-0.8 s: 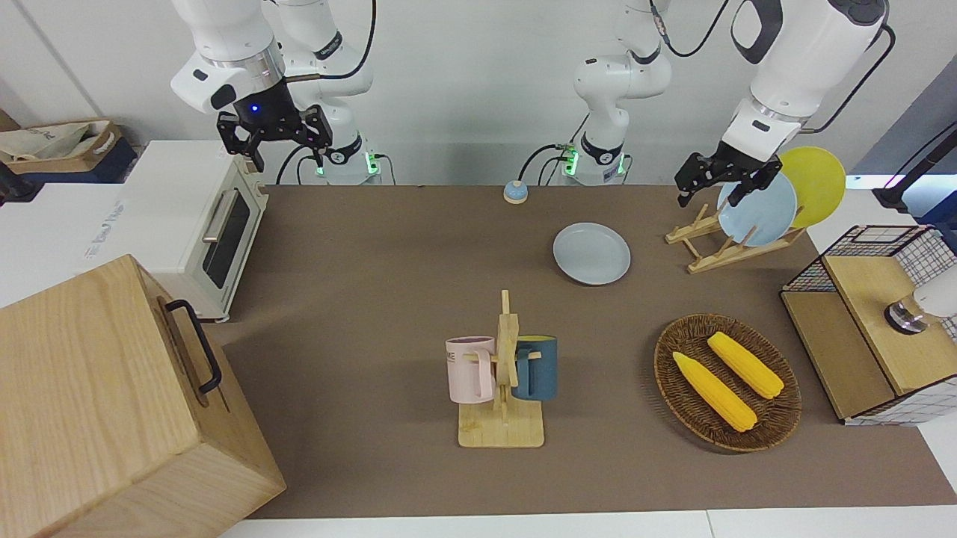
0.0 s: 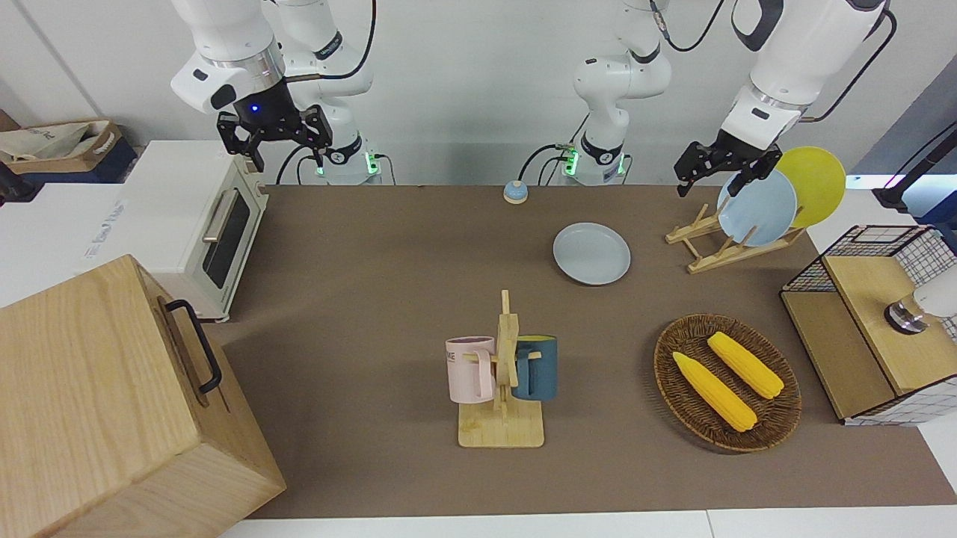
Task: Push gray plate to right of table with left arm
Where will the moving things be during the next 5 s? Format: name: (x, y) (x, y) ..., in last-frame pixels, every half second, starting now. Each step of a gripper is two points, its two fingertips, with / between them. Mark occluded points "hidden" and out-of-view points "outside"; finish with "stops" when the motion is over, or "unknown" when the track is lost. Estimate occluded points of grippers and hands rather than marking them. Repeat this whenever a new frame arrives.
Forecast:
gray plate: (592, 253) (592, 253) (592, 253) (592, 253) (592, 253) (592, 253) (592, 253) (592, 253) (591, 253) (588, 254) (571, 257)
robot's left gripper: (683, 193)/(729, 192) (682, 192)/(728, 191) (672, 187)/(717, 186) (657, 192)/(700, 191) (642, 210)/(681, 209) (631, 229)/(668, 227) (624, 240)/(659, 238) (616, 251)/(649, 249) (617, 255)/(631, 255) (623, 255)/(624, 255) (606, 255)/(607, 255)

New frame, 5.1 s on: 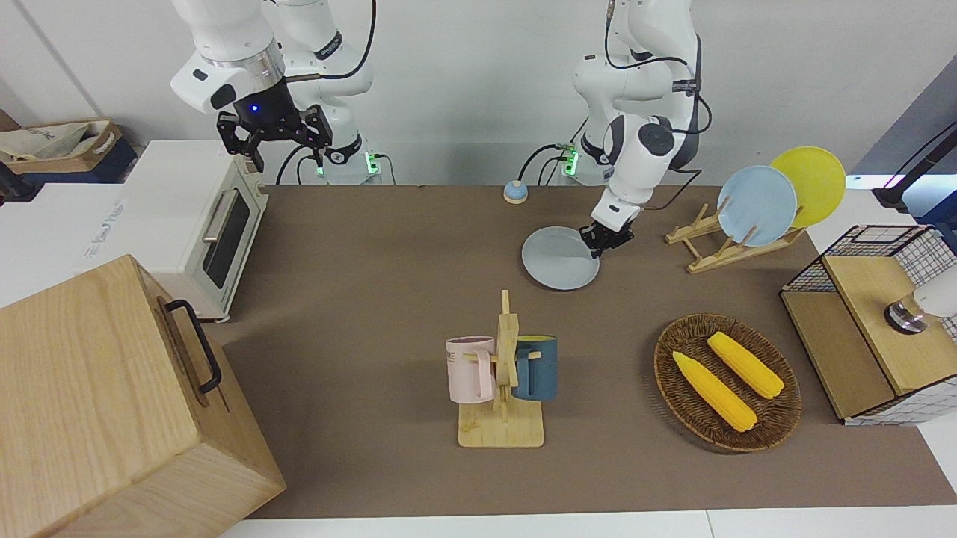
gray plate: (561, 259) (505, 265) (448, 272) (406, 275) (383, 275) (374, 275) stops
robot's left gripper: (594, 256)/(595, 256) (536, 261)/(537, 261) (478, 267)/(479, 267) (438, 269)/(439, 269) (415, 268)/(416, 268) (412, 273)/(435, 272) (449, 267)/(488, 264) (519, 253)/(560, 253) (583, 241)/(626, 241) (653, 219)/(698, 222) (688, 201)/(736, 206)

